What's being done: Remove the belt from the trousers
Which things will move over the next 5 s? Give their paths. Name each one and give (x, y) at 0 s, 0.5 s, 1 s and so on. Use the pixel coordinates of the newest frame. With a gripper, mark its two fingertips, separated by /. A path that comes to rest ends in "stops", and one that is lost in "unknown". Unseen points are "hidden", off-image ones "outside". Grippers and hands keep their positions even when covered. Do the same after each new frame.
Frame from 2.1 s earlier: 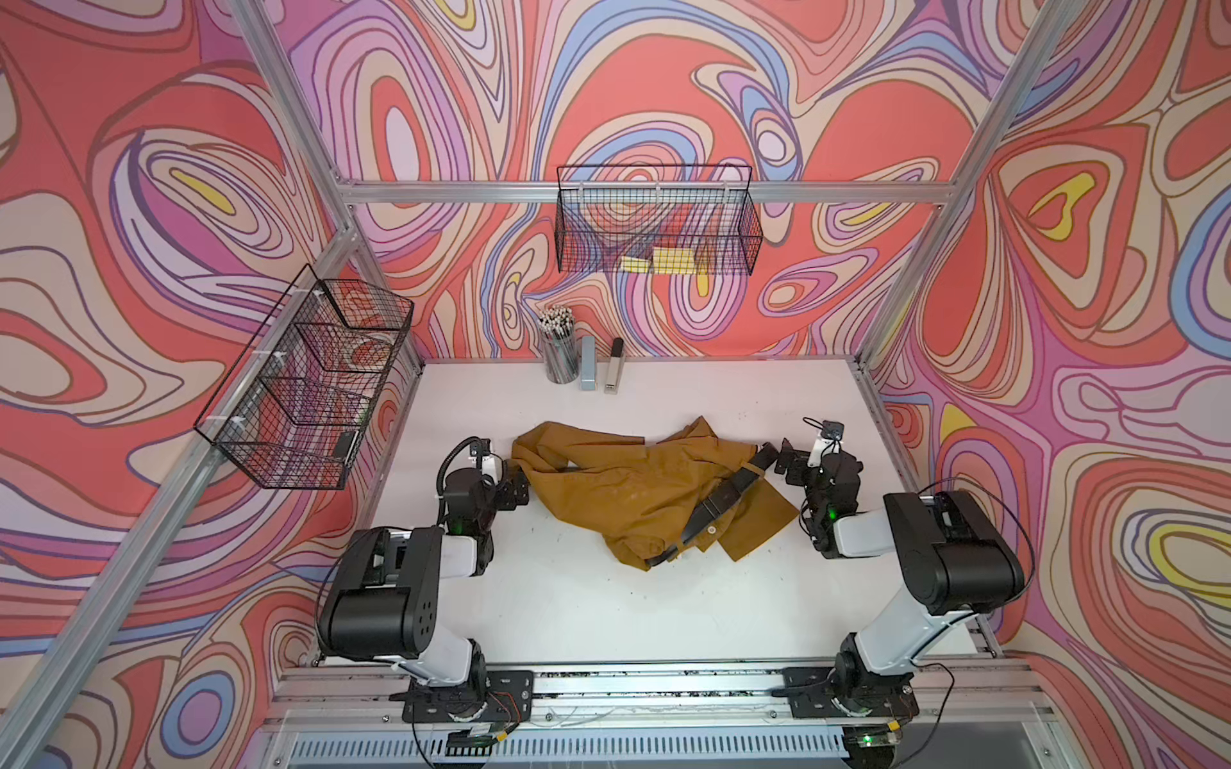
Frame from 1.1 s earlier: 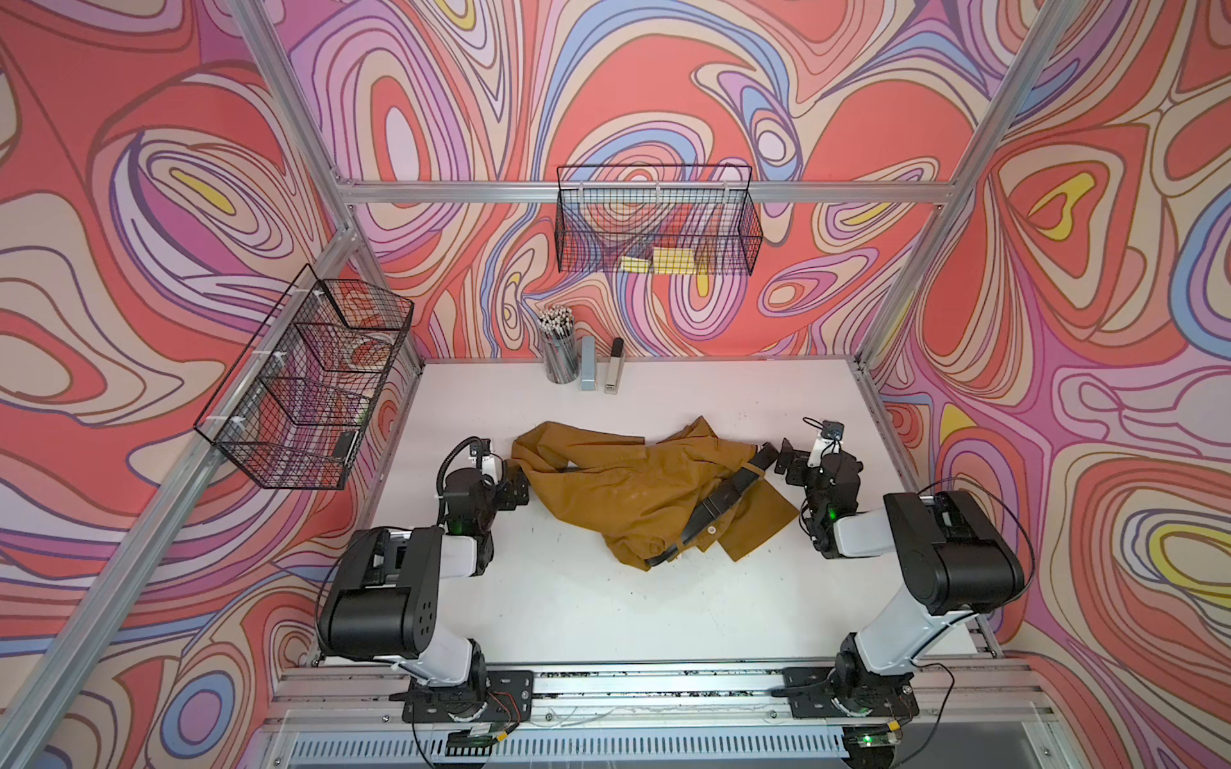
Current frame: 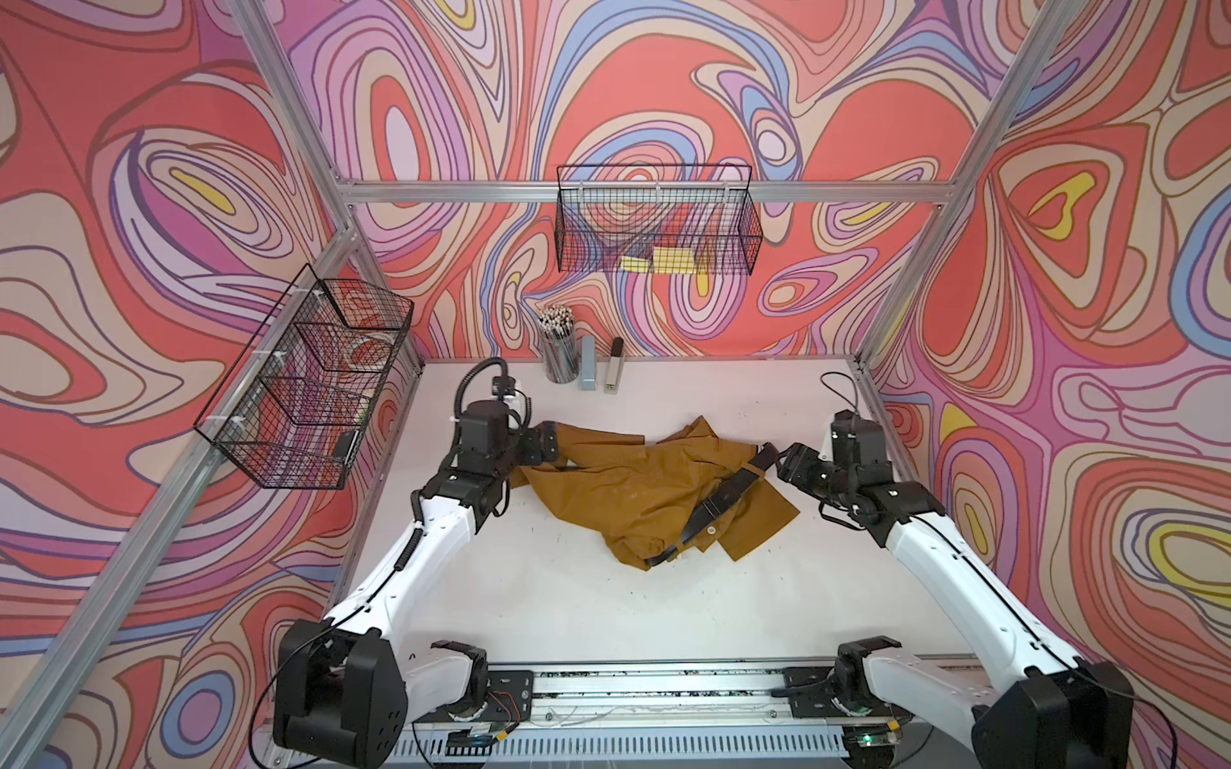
brown trousers: (654, 492) (650, 492) (645, 492) (627, 486) (620, 495) (626, 502) (619, 493) (614, 499) (612, 497) (611, 488) (610, 471)
dark leather belt: (717, 504) (714, 505) (710, 505) (690, 490) (660, 411) (660, 391) (661, 372) (657, 382) (656, 377) (651, 362) (644, 335)
robot's left gripper: (507, 426)/(555, 426) (571, 468)/(616, 483) (585, 471)/(628, 486) (584, 515)/(621, 522) (659, 533)/(698, 548) (590, 429)/(639, 440) (603, 378)/(646, 387) (572, 403)/(596, 392) (551, 398)/(591, 398) (608, 350)/(640, 369) (619, 324)/(624, 326)
robot's right gripper: (776, 459)/(802, 473) (679, 489)/(711, 512) (692, 504)/(723, 530) (686, 465)/(703, 470) (661, 429)/(676, 418) (662, 399)/(673, 382) (652, 371)/(663, 354) (655, 381)/(666, 366) (657, 369)/(670, 356) (654, 371)/(665, 359) (659, 336)/(675, 324)

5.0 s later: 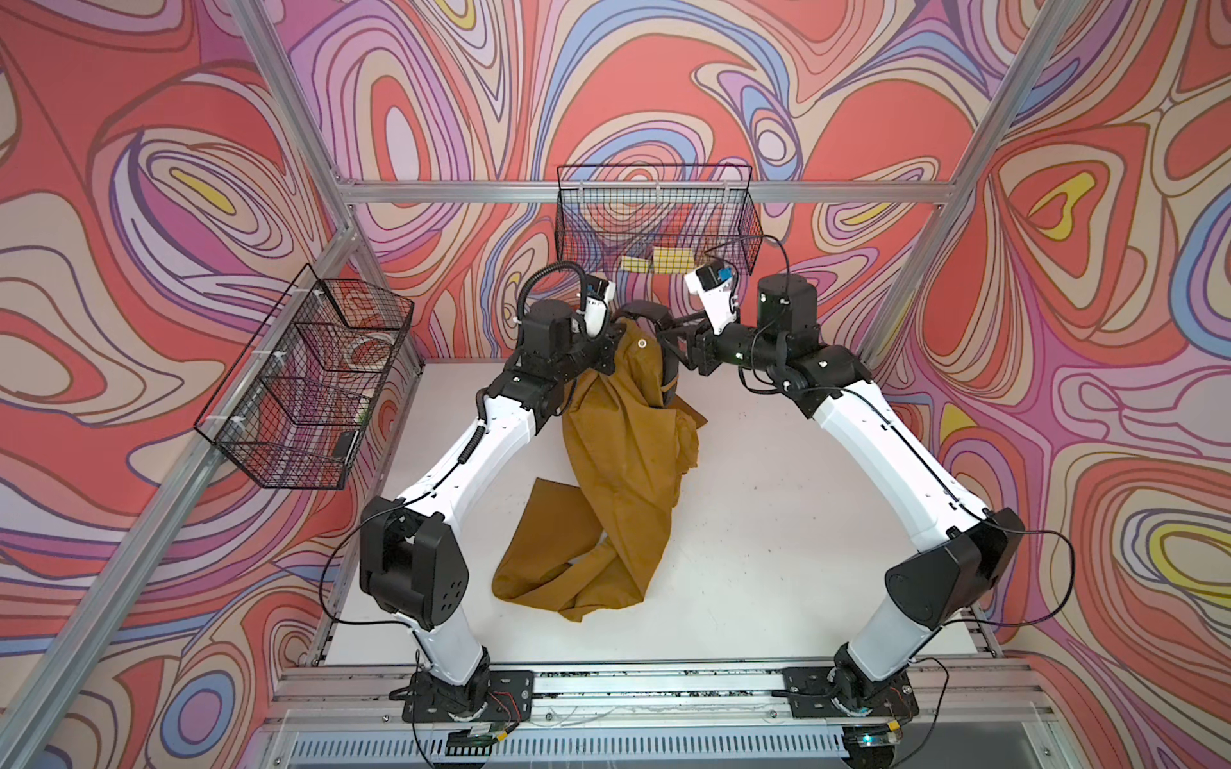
brown trousers: (610, 471) (602, 488) (598, 494) (602, 501) (606, 509) (608, 514) (610, 516) (609, 520) (608, 526) stops
dark leather belt: (644, 335) (625, 352) (623, 361) (623, 360) (623, 358) (625, 358) (630, 362) (628, 372) (615, 379) (603, 386) (598, 388)
robot's left gripper: (619, 324)/(624, 326) (606, 345)/(612, 348) (612, 362)/(618, 364) (603, 365)/(620, 368) (584, 361)/(612, 351) (570, 403)/(606, 397) (601, 353)/(644, 382) (627, 343)/(634, 347) (613, 360)/(615, 361) (605, 366)/(608, 366) (603, 369)/(606, 370)
robot's right gripper: (659, 336)/(675, 324) (687, 328)/(715, 315) (627, 374)/(653, 359) (633, 345)/(640, 342) (637, 309)/(644, 307) (652, 333)/(659, 331) (651, 345)/(657, 343) (645, 357)/(651, 354) (662, 365)/(681, 357) (625, 360)/(642, 351) (609, 365)/(628, 355)

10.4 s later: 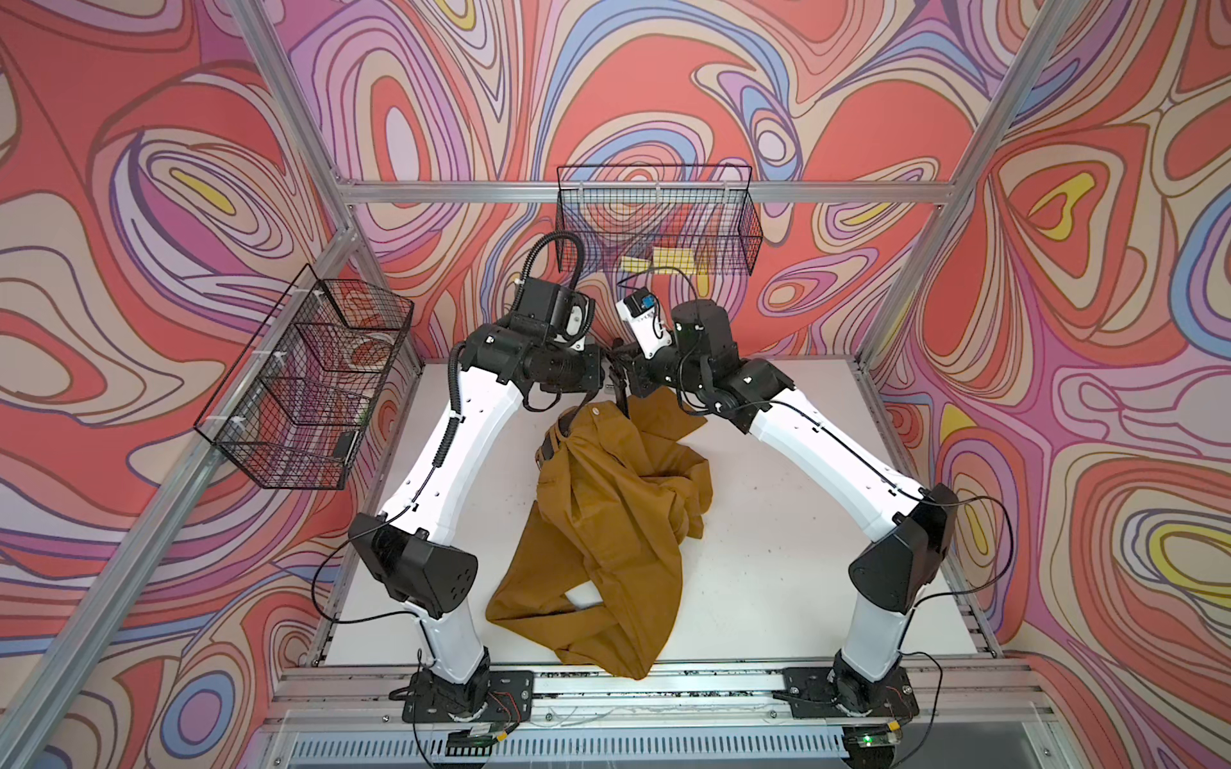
brown trousers: (606, 538) (606, 538) (606, 538) (606, 529) (607, 500) (610, 504) (610, 506) (608, 509) stops
dark leather belt: (592, 390) (592, 390) (593, 389) (595, 376) (600, 331) (605, 347) (609, 351) (608, 356) (596, 363) (589, 371) (585, 373)
robot's left gripper: (603, 376)/(605, 376) (601, 378)/(603, 377) (600, 379)/(603, 379) (610, 361)/(613, 360) (607, 288)/(610, 288) (568, 381)/(596, 386) (581, 356)/(613, 366) (586, 343)/(589, 344) (583, 343)/(586, 343) (581, 351)/(584, 351) (580, 354)/(583, 355)
robot's right gripper: (614, 355)/(615, 354) (609, 359)/(622, 351) (610, 363)/(614, 361) (611, 367)/(632, 353) (626, 285)/(631, 282) (638, 354)/(643, 351) (640, 352)/(645, 350) (634, 383)/(649, 375) (625, 362)/(643, 351) (604, 349)/(624, 337) (607, 354)/(615, 348)

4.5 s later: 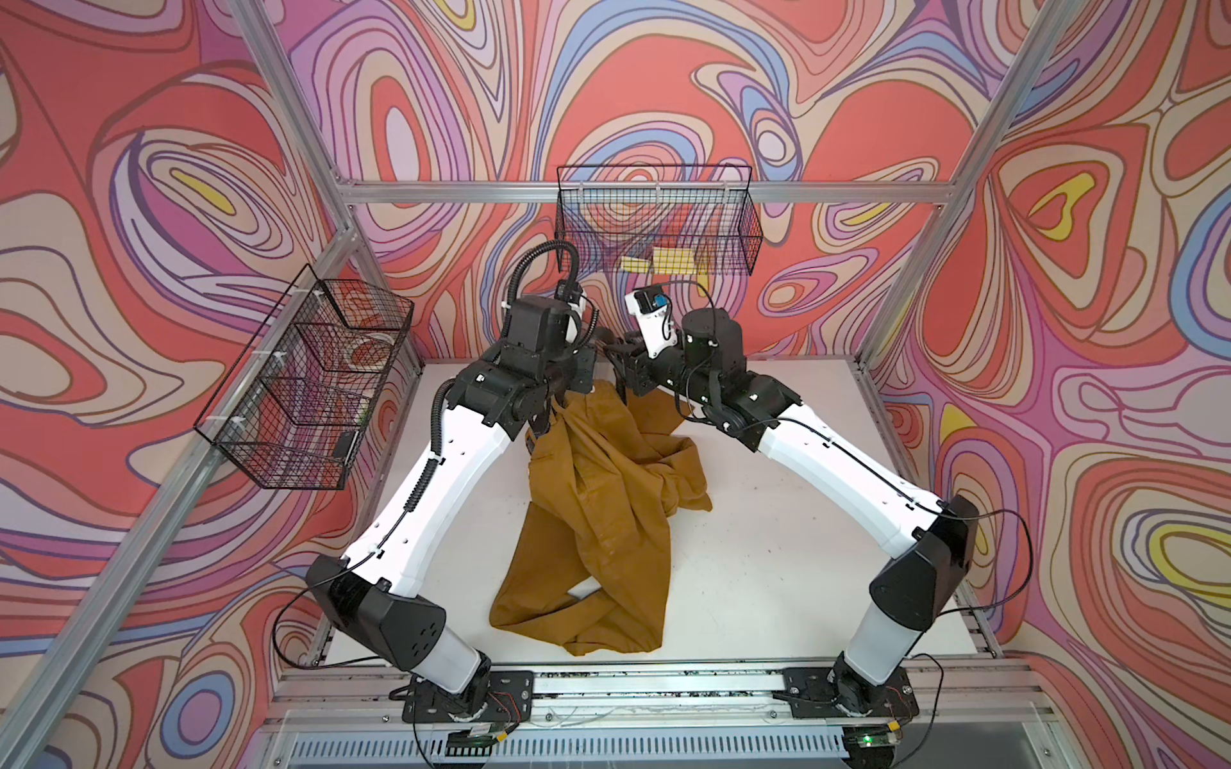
dark leather belt: (589, 371) (585, 373) (581, 384) (581, 388) (581, 385) (578, 384) (576, 379) (577, 363) (580, 341) stops
robot's left gripper: (581, 351)/(584, 351) (580, 354)/(583, 355) (582, 355)/(585, 356) (585, 358)/(588, 358) (586, 355)/(588, 355) (583, 353)/(586, 353) (585, 349)/(587, 349) (572, 302)/(574, 301) (572, 299)/(574, 298) (581, 315)/(583, 314) (580, 316)/(583, 316)
robot's right gripper: (604, 349)/(624, 337) (607, 354)/(615, 348) (608, 356)/(610, 355) (607, 363)/(609, 362) (606, 362)/(608, 361) (606, 363)/(608, 362) (611, 365)/(615, 362) (636, 404)/(641, 402) (644, 380)/(663, 371) (610, 352)/(630, 341) (602, 342)/(620, 332)

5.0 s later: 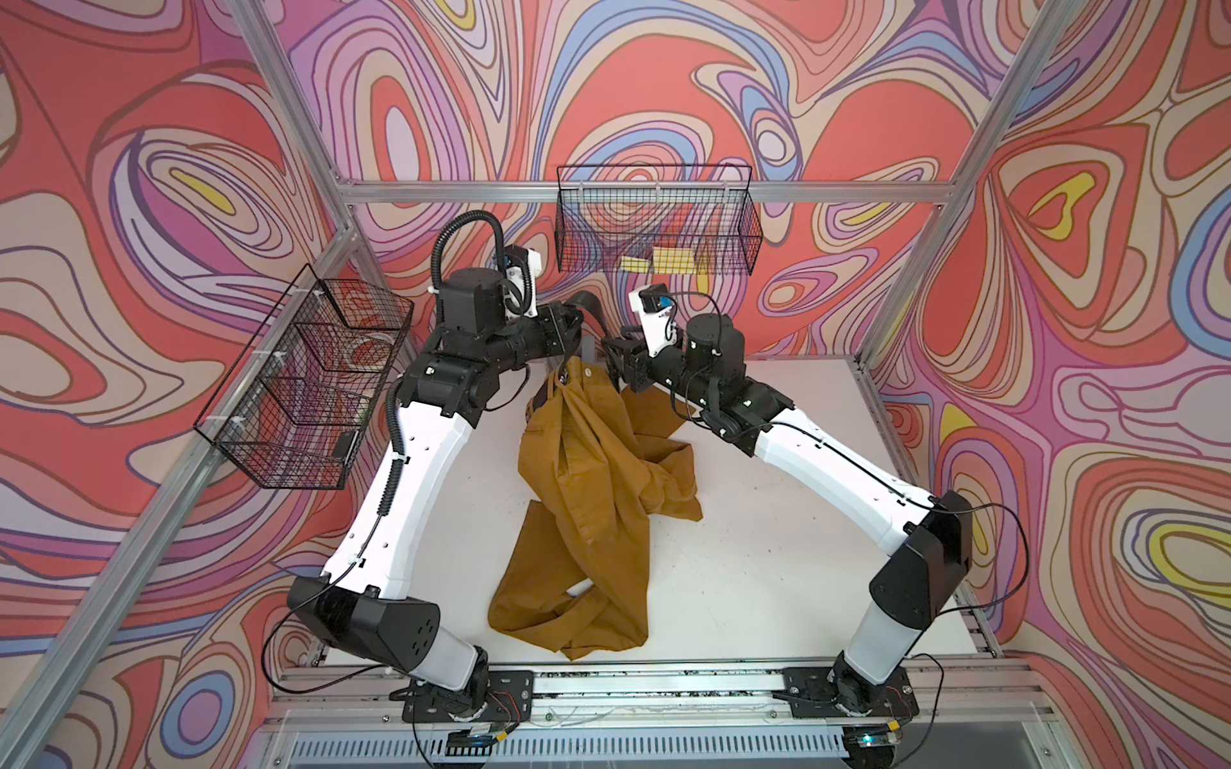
robot's right gripper: (602, 342)/(620, 332) (600, 352)/(609, 347) (598, 353)/(611, 344) (603, 351)/(608, 347) (606, 349)/(616, 343) (605, 355)/(616, 348) (601, 358)/(611, 352) (600, 358)/(611, 350) (601, 352)/(610, 346) (602, 360)/(609, 355) (605, 359)/(607, 358)

